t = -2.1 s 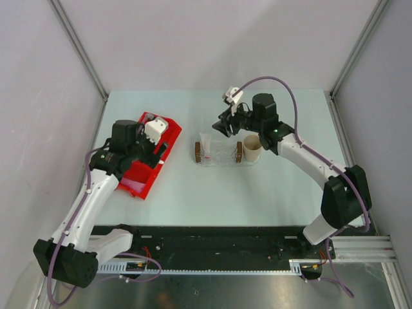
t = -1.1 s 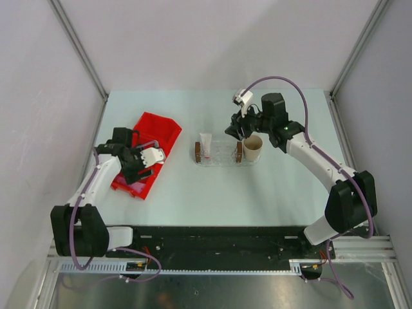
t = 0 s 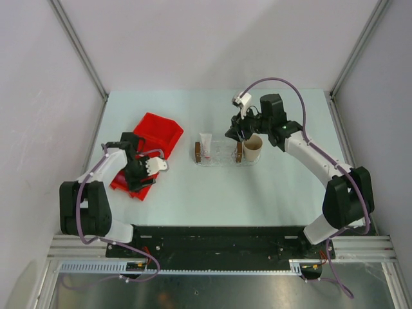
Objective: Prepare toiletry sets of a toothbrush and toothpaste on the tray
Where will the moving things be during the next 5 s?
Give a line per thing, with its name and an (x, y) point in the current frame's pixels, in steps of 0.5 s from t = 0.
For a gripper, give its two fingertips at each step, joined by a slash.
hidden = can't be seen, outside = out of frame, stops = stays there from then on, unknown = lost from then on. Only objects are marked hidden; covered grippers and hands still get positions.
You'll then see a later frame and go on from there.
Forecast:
red plastic bin: (147, 155) (142, 155) (137, 154) (133, 153) stops
pink toothpaste tube: (129, 183) (129, 183) (129, 182) (132, 176) (135, 160) (140, 147) (162, 143) (176, 145) (179, 148) (183, 148) (210, 129)
white toothbrush: (146, 157) (144, 157) (141, 156) (137, 153) stops
robot's left gripper: (135, 177)/(139, 191) (137, 182)/(138, 188) (137, 183)/(138, 185) (137, 173)/(137, 174) (137, 161)/(137, 161) (140, 143)/(140, 143) (159, 138)/(159, 138) (172, 142)/(172, 142) (174, 143)/(174, 143) (173, 140)/(175, 146) (171, 138)/(175, 150)
robot's right gripper: (226, 134)/(231, 128) (226, 135)/(230, 129) (226, 135)/(230, 130) (226, 136)/(230, 130) (225, 136)/(229, 131) (218, 137)/(222, 129) (197, 135)/(199, 125) (179, 148)/(180, 137) (176, 146)/(176, 141) (178, 143)/(178, 143) (211, 123)/(211, 123)

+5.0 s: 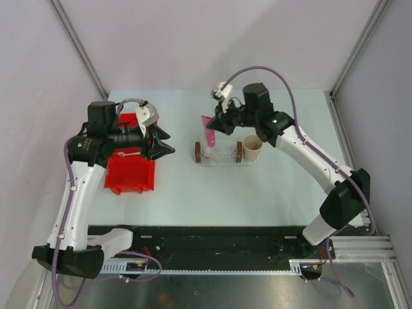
pink toothpaste tube: (209, 130) (226, 122) (226, 125) (225, 128) (222, 132) (221, 134) (219, 135) stops
robot's right gripper: (208, 125)/(208, 125) (226, 117)/(226, 117) (227, 121)/(227, 121) (223, 125)/(223, 125) (222, 128)/(222, 128) (222, 128)/(222, 128) (220, 130)/(220, 130) (218, 130)/(218, 130) stops

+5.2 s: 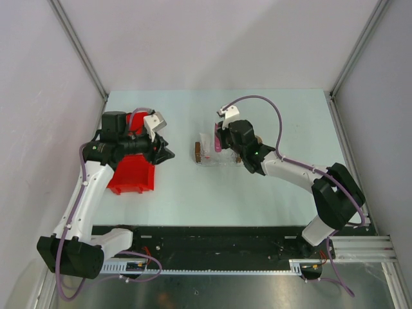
robot's left gripper: (169, 145)/(175, 155) (169, 146)/(175, 156) (169, 146)/(175, 156) (169, 146)/(175, 156) (169, 147)/(175, 157) (169, 147)/(175, 157) (169, 148)/(175, 158) (169, 149)/(175, 159) (169, 148)/(175, 157) (167, 137)/(175, 144) (166, 129)/(174, 135)
robot's right gripper: (218, 133)/(218, 133) (217, 135)/(217, 135) (216, 138)/(216, 138) (217, 140)/(217, 140) (218, 140)/(218, 140) (216, 140)/(217, 140) (219, 139)/(221, 137) (217, 141)/(222, 136) (216, 140)/(225, 133) (222, 132)/(233, 123) (244, 133)/(256, 124)

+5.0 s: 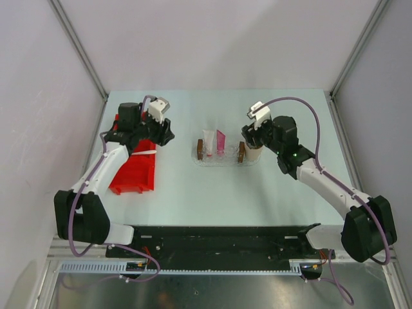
robot's left gripper: (166, 130)/(174, 136) (165, 129)/(174, 135) (178, 131)/(186, 136) (186, 130)/(194, 133) (194, 132)/(202, 135) (196, 134)/(205, 137) stops
robot's right gripper: (243, 133)/(254, 123) (251, 138)/(262, 128) (253, 140)/(264, 131) (257, 140)/(268, 131) (258, 140)/(269, 131) (259, 141)/(270, 132) stops

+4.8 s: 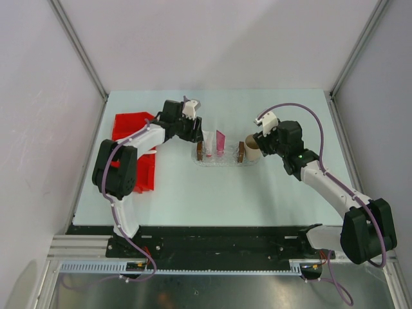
robot's left gripper: (195, 136)/(204, 139) (195, 137)/(203, 140) (194, 137)/(202, 140) (193, 138)/(201, 140) (193, 137)/(201, 140) (192, 136)/(201, 139) (189, 129)/(198, 132) (163, 116)/(173, 120) (149, 136)/(158, 144) (150, 142)/(156, 153) (153, 150)/(157, 160)

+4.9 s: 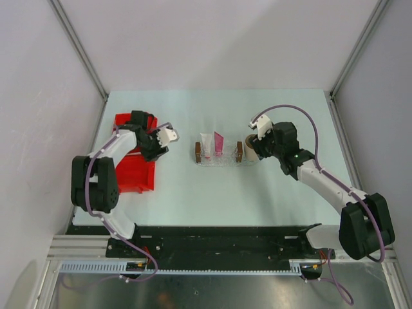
white toothbrush: (137, 153) (137, 153) (137, 153) (137, 153) (133, 144) (141, 128) (174, 111) (187, 107) (191, 113) (194, 117) (194, 119)
robot's left gripper: (153, 149)/(156, 159) (153, 150)/(156, 158) (153, 150)/(155, 153) (153, 148)/(154, 148) (151, 137)/(151, 138) (153, 111)/(154, 111) (175, 89)/(175, 89) (179, 83)/(180, 84) (182, 90)/(183, 90) (187, 94)/(187, 94) (188, 96)/(189, 96)
robot's right gripper: (254, 147)/(264, 138) (254, 148)/(264, 139) (254, 148)/(264, 140) (254, 149)/(264, 140) (254, 149)/(264, 140) (252, 146)/(262, 137) (228, 115)/(235, 104) (201, 124)/(206, 113) (189, 119)/(194, 107) (187, 119)/(191, 109) (186, 121)/(191, 110)

